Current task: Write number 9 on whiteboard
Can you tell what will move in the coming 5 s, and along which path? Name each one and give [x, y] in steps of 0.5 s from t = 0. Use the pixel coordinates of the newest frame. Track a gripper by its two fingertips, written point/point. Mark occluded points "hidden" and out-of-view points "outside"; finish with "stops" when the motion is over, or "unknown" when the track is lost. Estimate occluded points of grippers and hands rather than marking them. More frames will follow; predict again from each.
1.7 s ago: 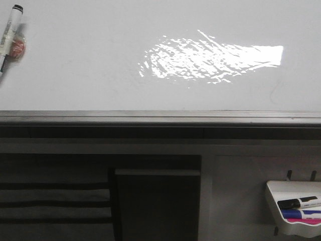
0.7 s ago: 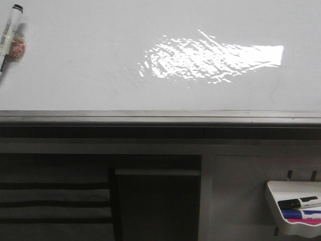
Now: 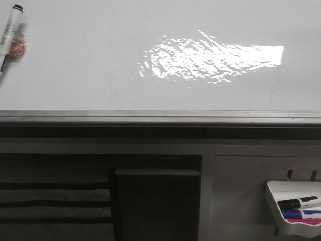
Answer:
white marker with taped red magnet: [9, 40] [9, 40] [9, 40] [9, 40] [9, 40] [9, 40] [9, 40] [9, 40] [10, 40] [4, 27] [15, 19]

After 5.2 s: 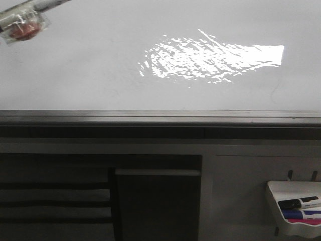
white marker with taped red magnet: [24, 17] [85, 31] [87, 31] [89, 31] [90, 31] [186, 29] [255, 31] [213, 41] [222, 36] [215, 63] [200, 35]
left gripper: outside [43, 67]/[40, 33] [45, 63]/[47, 32] [47, 59]/[54, 30] [49, 55]/[61, 29] outside outside outside outside outside outside
right gripper: outside outside outside outside [114, 27]/[129, 31] [204, 23]/[220, 29] [268, 25]/[284, 33] [221, 36]/[236, 41] [232, 30]/[247, 35] [228, 56]/[243, 61] [220, 25]/[235, 30]

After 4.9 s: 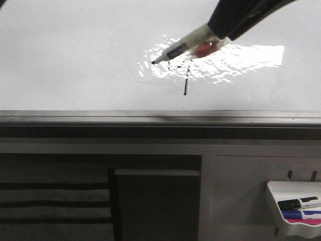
white marker with taped red magnet: [199, 40] [203, 14] [205, 16] [206, 17] [203, 16] [91, 20] [16, 23] [4, 28] [5, 31] stops
left gripper: outside [128, 51]/[128, 18] [157, 54]/[152, 22] [180, 55]/[171, 25] [178, 54]/[169, 25] [69, 54]/[62, 23] outside [7, 39]/[1, 66] outside outside outside
right gripper: [215, 31]/[231, 36] [243, 0]/[252, 4] [245, 1]/[255, 6] [247, 2]/[257, 7] [251, 1]/[260, 5] outside outside outside outside outside outside

